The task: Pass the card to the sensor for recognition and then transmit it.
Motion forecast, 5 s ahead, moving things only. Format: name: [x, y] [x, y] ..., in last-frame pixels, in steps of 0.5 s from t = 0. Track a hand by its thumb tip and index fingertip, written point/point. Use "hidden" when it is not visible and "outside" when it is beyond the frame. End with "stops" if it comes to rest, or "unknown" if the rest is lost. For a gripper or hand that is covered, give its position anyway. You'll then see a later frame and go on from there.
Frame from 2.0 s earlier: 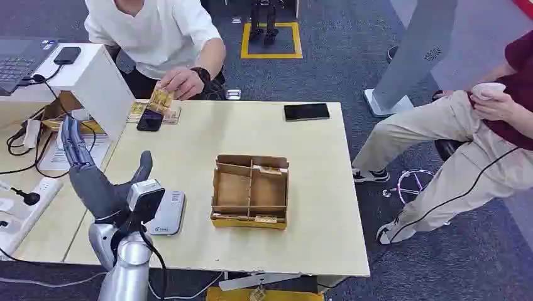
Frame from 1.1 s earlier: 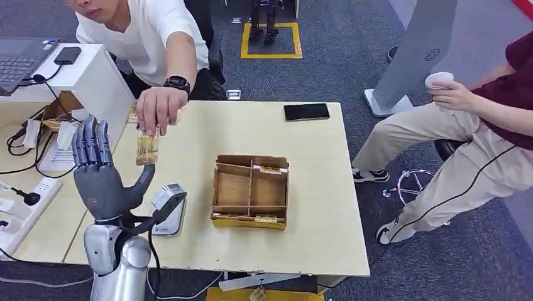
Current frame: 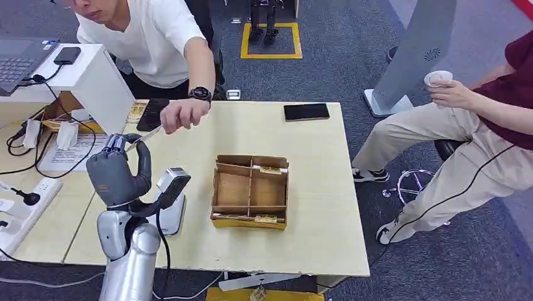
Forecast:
yellow printed card: [144, 138] [143, 139] [141, 141] [122, 150] [114, 158] [107, 165] [103, 165] [99, 165] [96, 165] [92, 166] [95, 173]
white handheld controller: [439, 82] [438, 96] [462, 113] [481, 120] [486, 123] [491, 126] [493, 126] [494, 124] [496, 122] [487, 128] [471, 138]
robot hand: [139, 143]/[137, 137] [140, 143]/[137, 137] [139, 147]/[137, 141] [118, 155]/[116, 149] [110, 163]/[107, 157] [103, 169]/[101, 164] [99, 169]/[97, 165] [96, 170]/[93, 165] [92, 170]/[89, 165] [88, 171]/[85, 166] [93, 176]/[91, 171]
human hand with wristwatch on the left: [162, 124]/[168, 133] [223, 138]/[231, 142] stops
human hand on the right: [432, 82]/[427, 89] [431, 97]/[427, 104] [458, 115]/[451, 122] [475, 121]/[470, 126] [480, 126]/[474, 131] [486, 129]/[479, 134] [488, 129]/[481, 134] [490, 127]/[482, 132] [492, 124]/[483, 130] [482, 131]/[477, 137] [467, 142]/[465, 147]

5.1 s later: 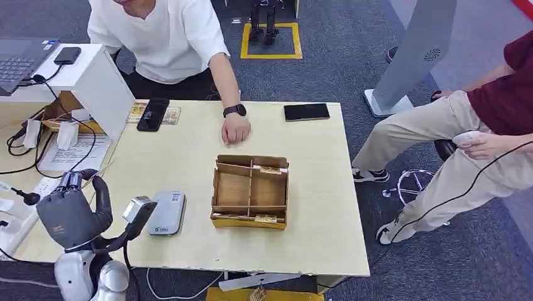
yellow printed card: [97, 175] [115, 180] [130, 192] [154, 200] [162, 203] [168, 206] [173, 209] [178, 211] [178, 211] [174, 205] [165, 192]
white handheld controller: [468, 140] [463, 142] [461, 141] [459, 139] [456, 140] [452, 143] [450, 147] [450, 147] [456, 139] [462, 112] [463, 85]
robot hand: [96, 178]/[93, 173] [113, 184]/[112, 179] [128, 195]/[126, 190] [151, 203]/[150, 197] [161, 206]/[159, 200] [166, 210]/[165, 205] [173, 215]/[173, 209] [181, 217]/[179, 211] [182, 217]/[180, 211] [179, 209]/[178, 203] [170, 195]/[169, 189]
human hand with wristwatch on the left: [223, 138]/[231, 142] [223, 138]/[231, 142] [223, 138]/[231, 142] [223, 138]/[231, 142] [223, 138]/[231, 142] [223, 138]/[231, 142] [223, 139]/[231, 143] [224, 140]/[231, 143] [224, 140]/[231, 143] [205, 135]/[209, 141] [179, 130]/[183, 140]
human hand on the right: [464, 144]/[463, 149] [457, 146]/[457, 150] [455, 142]/[453, 148] [455, 140]/[453, 147] [450, 140]/[449, 148] [445, 142]/[446, 150] [443, 143]/[443, 151] [447, 144]/[444, 153] [451, 138]/[449, 146] [456, 111]/[451, 119] [456, 83]/[450, 92]

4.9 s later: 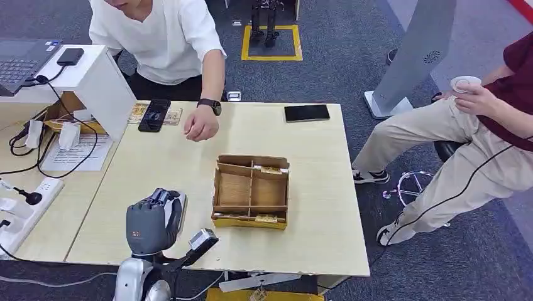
yellow printed card: [170, 199] [147, 166] [157, 146] [171, 134] [172, 119] stops
white handheld controller: [466, 86] [451, 78] [439, 68] [448, 66] [489, 71] [523, 68] [518, 73] [513, 78] [510, 82] [509, 82] [505, 84]
robot hand: [177, 200]/[177, 195] [143, 172]/[141, 166] [153, 152]/[150, 146] [167, 141]/[152, 126] [180, 145]/[122, 116] [170, 160]/[107, 125] [185, 179]/[126, 135] [200, 198]/[146, 145] [212, 212]/[163, 153] [218, 218]/[176, 159] [224, 223]/[191, 165]
human hand with wristwatch on the left: [186, 131]/[188, 138] [154, 130]/[162, 147] [161, 129]/[164, 144] [177, 127]/[177, 136] [169, 120]/[167, 128] [173, 103]/[172, 117] [172, 103]/[171, 117] [170, 104]/[169, 117] [168, 103]/[168, 117] stops
human hand on the right: [460, 85]/[452, 93] [442, 77]/[441, 86] [429, 67]/[427, 74] [436, 64]/[436, 72] [474, 66]/[471, 75] [511, 63]/[506, 72] [508, 66]/[502, 76] [504, 68]/[498, 79] [502, 70]/[495, 81] [501, 70]/[495, 81] [496, 72]/[491, 83]

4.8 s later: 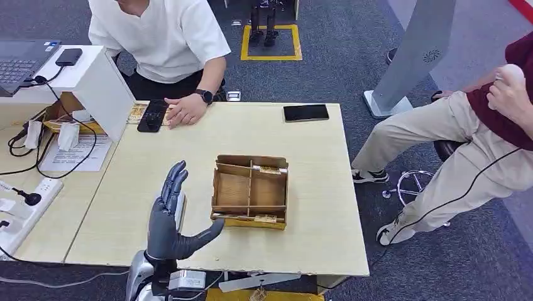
white handheld controller: [509, 82] [499, 86] [489, 89] [480, 92] [475, 97] [473, 98] [468, 102] stops
robot hand: [222, 221]/[184, 162] [228, 225]/[200, 169] [235, 229]/[217, 177] [242, 234]/[233, 184] [232, 220]/[235, 178] [229, 222]/[238, 183] [229, 222]/[239, 182] [228, 223]/[239, 183] [225, 226]/[238, 186] [225, 222]/[233, 196] [225, 215]/[228, 207]
human hand on the right: [501, 71]/[495, 81] [490, 75]/[486, 85] [479, 79]/[476, 89] [469, 83]/[467, 92] [464, 90]/[463, 98] [463, 91]/[463, 99] [458, 96]/[460, 104] [453, 101]/[457, 107] [455, 100]/[456, 106] stops

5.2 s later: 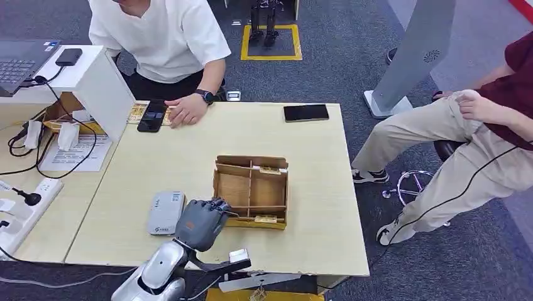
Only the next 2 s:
yellow printed card: [227, 214] [229, 216] [219, 209] [189, 186] [159, 163]
white handheld controller: [469, 101] [485, 83] [484, 78] [462, 81] [441, 83]
robot hand: [225, 215]/[228, 207] [225, 214]/[230, 207] [213, 203]/[219, 197] [186, 183]/[193, 177] [159, 164]/[167, 157]
human hand with wristwatch on the left: [166, 102]/[170, 118] [166, 102]/[170, 118] [169, 106]/[171, 121] [174, 114]/[175, 130] [179, 123]/[178, 138]
human hand on the right: [460, 97]/[459, 103] [483, 80]/[472, 85] [494, 72]/[472, 77] [469, 74]/[450, 83] [443, 77]/[428, 89]

